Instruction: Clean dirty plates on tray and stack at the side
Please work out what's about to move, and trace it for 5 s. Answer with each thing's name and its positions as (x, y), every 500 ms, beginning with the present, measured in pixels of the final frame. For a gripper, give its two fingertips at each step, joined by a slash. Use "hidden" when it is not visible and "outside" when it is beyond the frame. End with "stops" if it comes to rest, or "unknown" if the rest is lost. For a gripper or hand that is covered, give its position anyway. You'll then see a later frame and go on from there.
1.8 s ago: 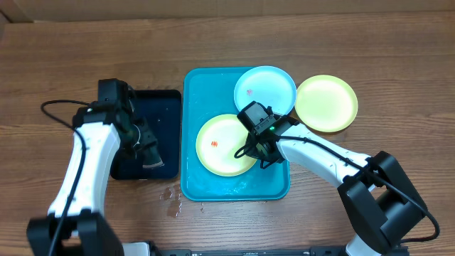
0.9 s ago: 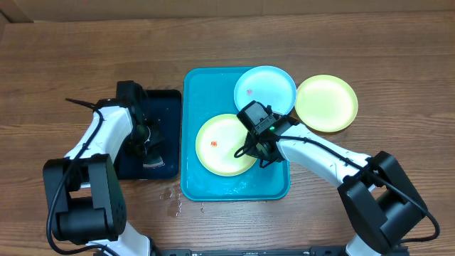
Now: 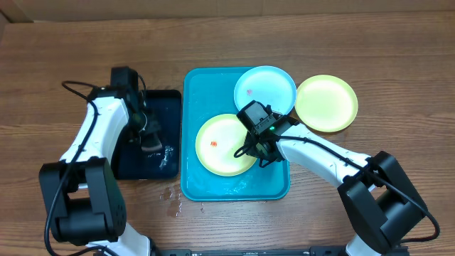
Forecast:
dark green sponge: (149, 138) (150, 139) (149, 141) (148, 142) (147, 140) (153, 121) (191, 115) (205, 127) (206, 137) (206, 141) (206, 141)
robot's left gripper: (149, 135)/(149, 135) (149, 137)/(149, 137) (141, 140)/(150, 137) (143, 141)/(149, 139) (147, 145)/(147, 145) (141, 113)/(142, 113) (193, 115)/(193, 115) (206, 129)/(206, 129) (205, 139)/(205, 139) stops
robot's right gripper: (255, 150)/(264, 153) (254, 150)/(264, 153) (254, 150)/(264, 153) (254, 150)/(264, 153) (255, 150)/(263, 153) (256, 151)/(256, 151) (256, 150)/(256, 150) (255, 150)/(256, 150) (256, 150)/(256, 150) (251, 150)/(258, 151) (252, 153)/(252, 153)

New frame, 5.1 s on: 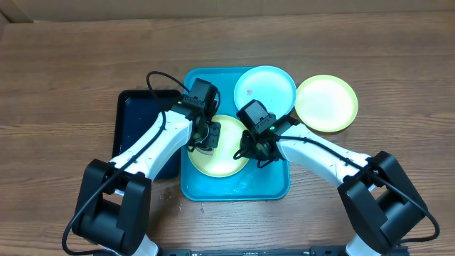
dark green sponge: (205, 141) (205, 144) (221, 145) (209, 143) (204, 145) (217, 144) (219, 143) (211, 143) (218, 137) (212, 141) (197, 141)
robot's left gripper: (205, 140)/(205, 140) (205, 146)/(205, 146) (222, 149)/(223, 149) (216, 136)/(216, 136) (203, 148)/(203, 148) (224, 144)/(224, 144) (212, 136)/(212, 136) (208, 144)/(209, 144) (224, 145)/(224, 145) (208, 140)/(208, 140) (207, 149)/(207, 149)

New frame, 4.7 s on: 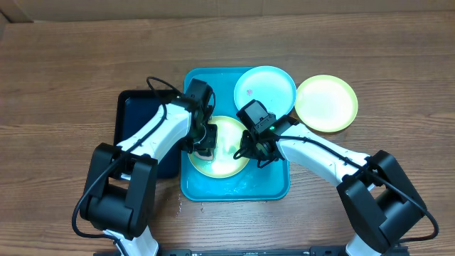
yellow plate: (218, 146) (218, 146) (218, 146) (218, 146) (218, 146) (218, 146) (218, 146) (218, 146) (219, 144) (216, 126) (188, 110)
dark green sponge: (205, 145) (192, 138) (180, 131) (165, 134) (154, 148) (155, 153) stops
robot's left gripper: (205, 147)/(205, 147) (218, 147)/(218, 147) (214, 129)/(214, 129) (156, 136)/(156, 136) (152, 151)/(153, 150) (148, 157)/(177, 147) (129, 124)/(166, 111) (109, 128)/(149, 113) (113, 127)/(151, 111) (119, 126)/(156, 111) (128, 126)/(163, 110)
robot's right gripper: (252, 154)/(252, 154) (253, 154)/(253, 154) (252, 154)/(252, 154) (252, 154)/(252, 154) (252, 154)/(252, 154) (248, 152)/(255, 153) (248, 151)/(255, 153) (248, 152)/(255, 153) (251, 153)/(251, 153) (247, 126)/(247, 126) (221, 116)/(221, 116)

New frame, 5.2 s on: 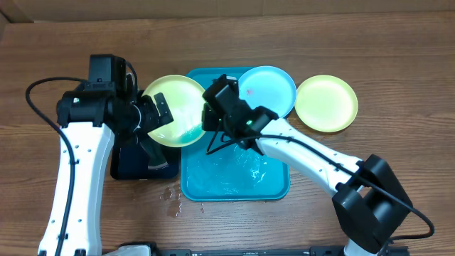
yellow plate: (177, 111) (155, 82) (141, 60) (134, 45) (133, 40) (157, 74) (207, 62) (299, 65) (326, 83) (334, 103) (332, 106)
robot's left gripper: (135, 131)/(169, 115) (115, 148)/(155, 133) stops
robot's right gripper: (212, 115)/(212, 115) (194, 90)/(195, 90) (182, 53)/(182, 52) (179, 38)/(179, 38) (179, 35)/(179, 35) (199, 79)/(199, 79) (236, 67)/(236, 67) (338, 80)/(338, 80) (371, 105)/(371, 105) (363, 123)/(363, 123) (352, 123)/(358, 129)

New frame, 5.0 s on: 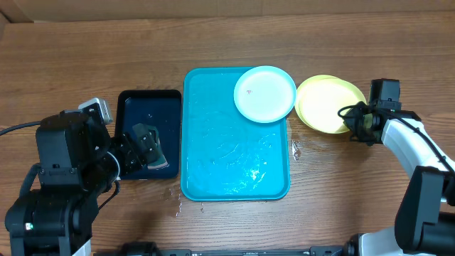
light blue plate: (265, 94) (265, 94) (265, 94) (265, 94) (265, 94) (265, 94) (265, 94) (265, 94) (257, 100) (235, 121) (228, 139)
robot's left gripper: (115, 147)/(155, 131) (115, 147)/(154, 131) (115, 147)/(155, 131) (115, 147)/(154, 131) (115, 147)/(155, 131) (117, 145)/(156, 129) (120, 142)/(158, 126) (125, 139)/(162, 122) (131, 138)/(166, 122) (136, 140)/(170, 124) (138, 141)/(171, 125)
robot's right gripper: (352, 123)/(358, 129) (340, 118)/(360, 135) (328, 118)/(349, 128) (318, 115)/(337, 121) (287, 106)/(309, 106) (288, 93)/(309, 94) (291, 97)/(303, 99) (291, 97)/(302, 99) (291, 101)/(291, 101) (261, 118)/(262, 118) (261, 140)/(261, 140)

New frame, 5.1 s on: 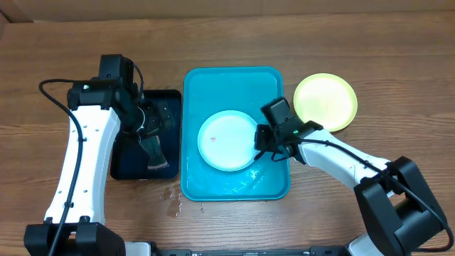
dark green sponge: (154, 152) (154, 152) (154, 152) (154, 152) (154, 152) (155, 153) (149, 138) (147, 140) (147, 141) (148, 138) (149, 136)
robot's left gripper: (138, 141)/(171, 125) (139, 131)/(172, 115) (147, 144)/(165, 137) (139, 142)/(154, 136) (144, 151)/(155, 147) (156, 155)/(156, 155) (147, 132)/(147, 132) (140, 137)/(152, 134) (142, 138)/(150, 136) (148, 143)/(148, 143) (148, 132)/(149, 132)
robot's right gripper: (262, 142)/(262, 142) (259, 144)/(261, 145) (247, 143)/(275, 146) stops

